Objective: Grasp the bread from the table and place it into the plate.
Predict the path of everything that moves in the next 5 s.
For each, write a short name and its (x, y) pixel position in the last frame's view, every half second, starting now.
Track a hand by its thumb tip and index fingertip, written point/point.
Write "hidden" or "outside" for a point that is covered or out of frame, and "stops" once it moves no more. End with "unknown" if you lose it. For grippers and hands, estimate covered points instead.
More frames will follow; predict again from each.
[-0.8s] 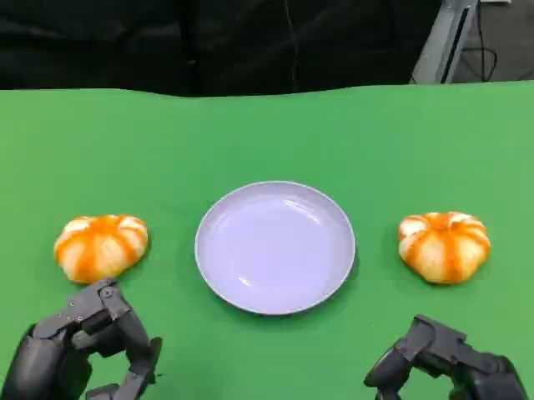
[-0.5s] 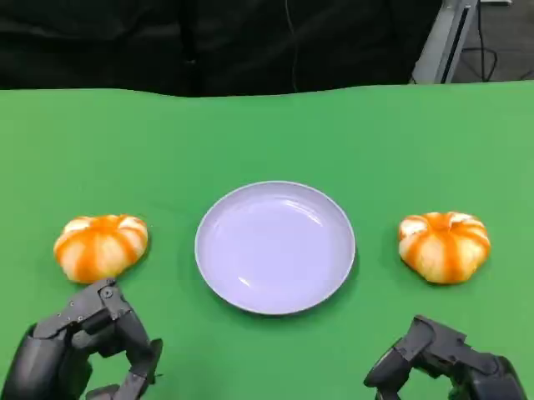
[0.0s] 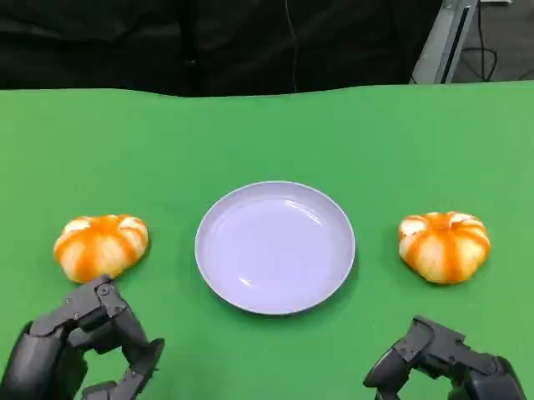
orange striped ring bread: (101, 248) (101, 248) (101, 248) (101, 248) (101, 248) (101, 248) (121, 228) (147, 202) (221, 188) (264, 210) (276, 252)
left robot hand: (160, 341)/(149, 373) (165, 315)/(167, 236) (148, 300)/(157, 222) (130, 286)/(147, 209) (113, 271)/(137, 195) (109, 271)/(125, 219) (129, 251)/(145, 206) (154, 227)/(173, 183) (224, 217)/(249, 173) (271, 236)/(296, 198) (246, 254)/(306, 173)

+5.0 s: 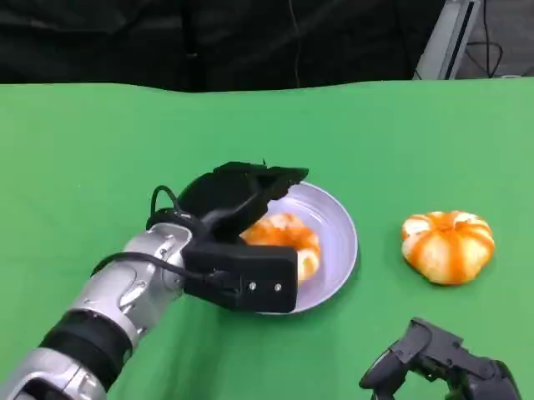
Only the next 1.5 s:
left robot hand: (246, 254)/(306, 173) (231, 256)/(293, 168) (201, 277)/(245, 210) (169, 305)/(189, 268)

